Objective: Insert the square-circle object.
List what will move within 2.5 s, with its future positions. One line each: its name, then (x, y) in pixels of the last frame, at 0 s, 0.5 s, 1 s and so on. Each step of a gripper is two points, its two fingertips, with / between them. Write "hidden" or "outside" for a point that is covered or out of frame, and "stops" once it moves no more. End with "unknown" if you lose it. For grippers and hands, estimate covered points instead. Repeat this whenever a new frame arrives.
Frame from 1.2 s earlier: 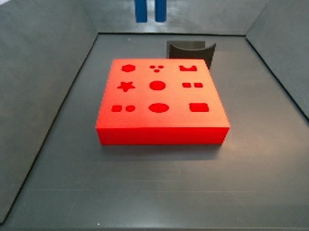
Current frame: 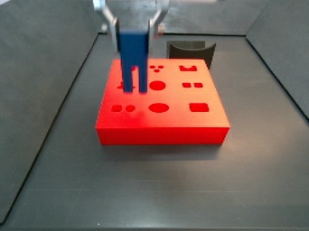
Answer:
blue two-pronged peg: (134, 58) (129, 66) (124, 73) (121, 78) (120, 82) (119, 86)
robot gripper: (117, 52)/(151, 52) (112, 60)/(145, 60) (107, 69)/(139, 67) (104, 75)/(135, 73) (104, 80)/(134, 79) (103, 85)/(133, 84)

